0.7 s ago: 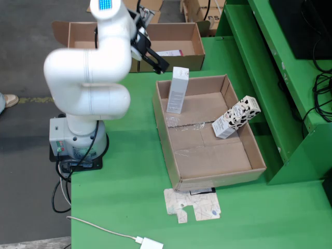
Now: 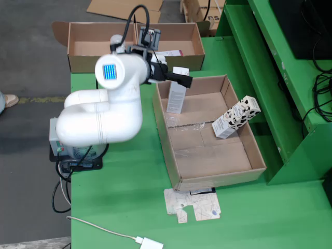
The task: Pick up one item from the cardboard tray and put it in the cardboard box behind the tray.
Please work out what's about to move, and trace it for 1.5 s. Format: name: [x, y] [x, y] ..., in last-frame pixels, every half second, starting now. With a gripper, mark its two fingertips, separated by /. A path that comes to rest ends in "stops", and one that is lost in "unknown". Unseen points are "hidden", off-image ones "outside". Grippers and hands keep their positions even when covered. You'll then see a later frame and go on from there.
black robot gripper: [189, 87]/[191, 80] [201, 115]/[202, 102] [209, 133]/[215, 118] [214, 138]/[226, 122]

